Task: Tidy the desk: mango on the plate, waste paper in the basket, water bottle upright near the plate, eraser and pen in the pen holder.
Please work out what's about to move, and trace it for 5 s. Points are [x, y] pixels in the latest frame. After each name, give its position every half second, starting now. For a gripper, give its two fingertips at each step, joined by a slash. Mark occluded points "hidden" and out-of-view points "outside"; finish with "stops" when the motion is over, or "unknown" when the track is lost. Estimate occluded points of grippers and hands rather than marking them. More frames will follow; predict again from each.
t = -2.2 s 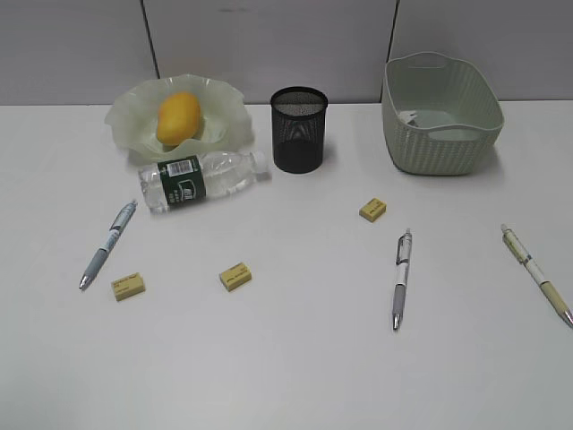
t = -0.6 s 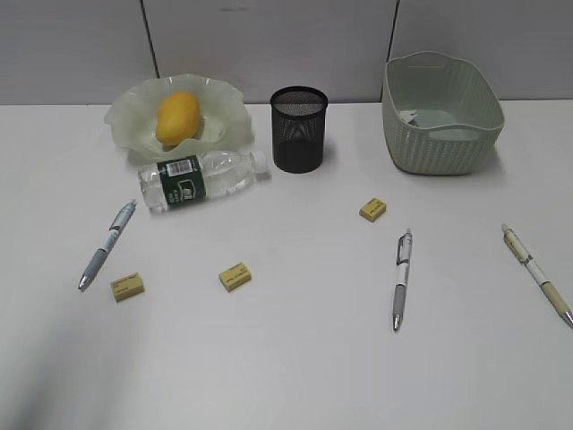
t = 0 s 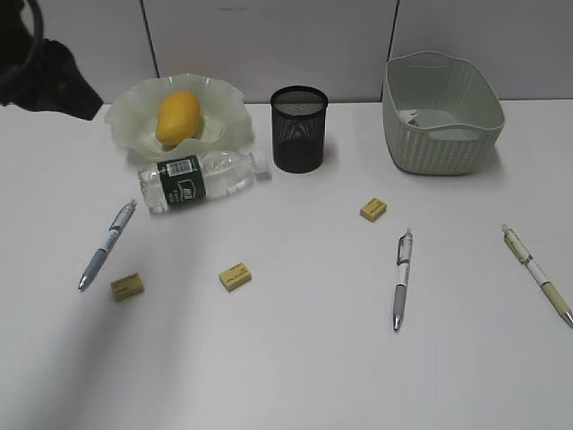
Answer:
clear water bottle with green label: [202, 180] [202, 180] [202, 180] [202, 180] [203, 179] [203, 181] [205, 184] [209, 186] [209, 187] [214, 180] [201, 154]
robot's left gripper: [55, 87]/[92, 108] [160, 119]/[185, 143] [174, 141]/[195, 168] [181, 148]/[199, 176] [188, 156]/[206, 185] [193, 167]/[209, 195] [197, 172]/[215, 200] [200, 173]/[218, 201] [201, 182]/[217, 206] [204, 188]/[220, 209] [205, 154]/[227, 169]

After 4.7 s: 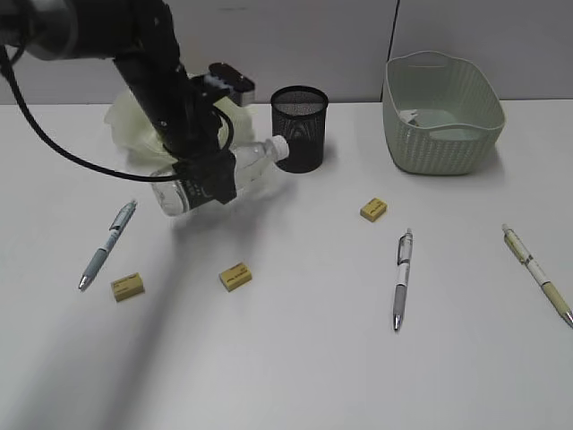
clear water bottle with green label: [217, 176] [191, 143] [91, 96] [16, 91] [23, 91] [48, 98] [67, 120] [70, 137] [72, 138] [74, 142] [74, 147]
robot's left gripper: [210, 176]/[228, 195] [188, 151]/[213, 164] [83, 111]/[119, 121] outside/[45, 101] outside/[36, 69] [41, 122]/[81, 117] [65, 128]/[101, 124] [61, 145]/[96, 139] [63, 144]/[100, 138] [65, 150]/[102, 145] [65, 156]/[102, 152]

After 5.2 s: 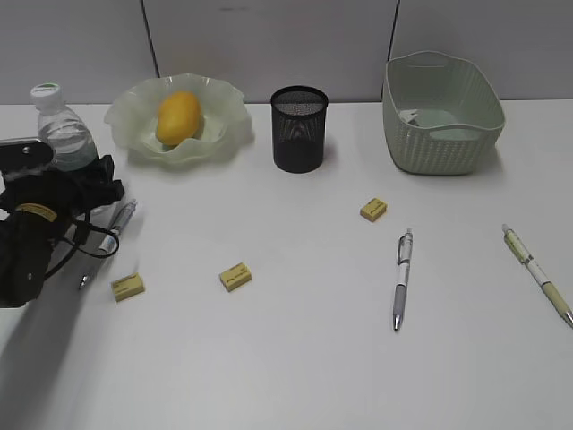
robot's left gripper: [69, 167]/[108, 163] [68, 179]/[116, 175] [58, 201]/[108, 199] [11, 163]/[64, 161] outside/[47, 172] outside outside outside stops

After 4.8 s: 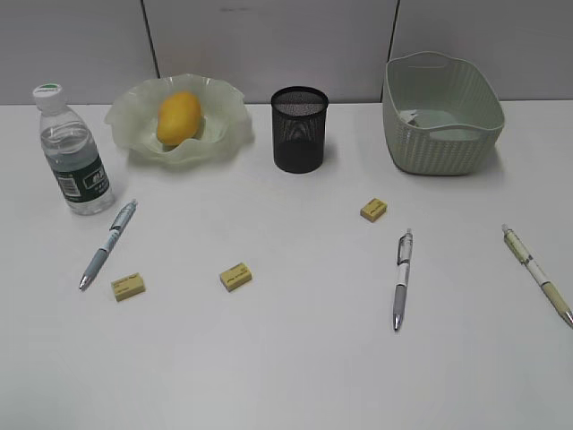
beige and white pen: [537, 275] [537, 275] [537, 275] [537, 275] [537, 275] [537, 275] [538, 276] [541, 252] [543, 192] [459, 85] [364, 6]
robot's right gripper: outside [552, 241]/outside [528, 255]/outside [517, 246]/[563, 238] [508, 258]/[551, 251] [515, 270]/[554, 266] [528, 268]/[540, 267] [530, 266]/[540, 265] [537, 180]/[548, 180] [448, 24]/[459, 21] outside

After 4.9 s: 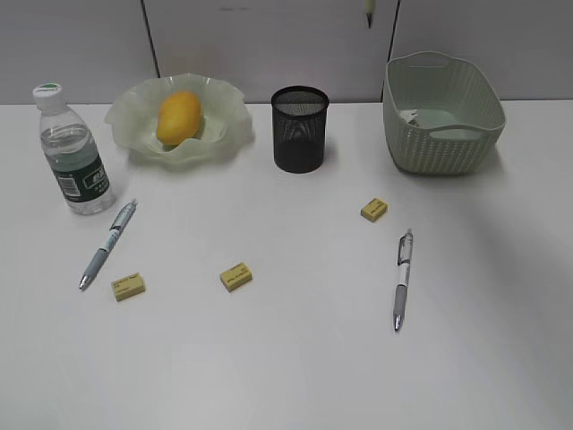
beige and white pen: [369, 2] [341, 26] [314, 51] [293, 81] [298, 111] stops
robot's right gripper: outside outside [291, 41]/[300, 39] [284, 65]/[302, 61] [276, 94]/[305, 86] [329, 132]/[361, 121] [356, 126]/[392, 113] [396, 115]/[439, 101] [462, 177]/[517, 155] [556, 264]/outside outside

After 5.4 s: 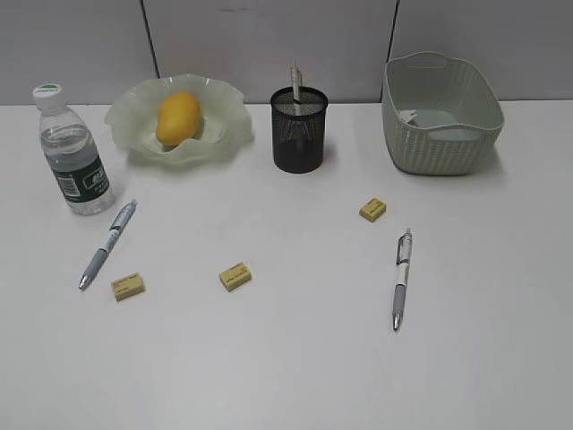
blue-grey pen: [108, 245] [108, 245] [108, 245] [108, 245] [108, 245] [108, 245] [108, 245] [108, 245] [106, 245] [115, 244] [142, 241]
robot's left gripper: outside outside outside outside/[6, 240] [43, 218]/[82, 220] [74, 210]/[109, 215] [84, 231]/[117, 238] [89, 242]/[120, 249] [97, 245]/[124, 251] [107, 247]/[114, 249] [145, 216]/[152, 218]

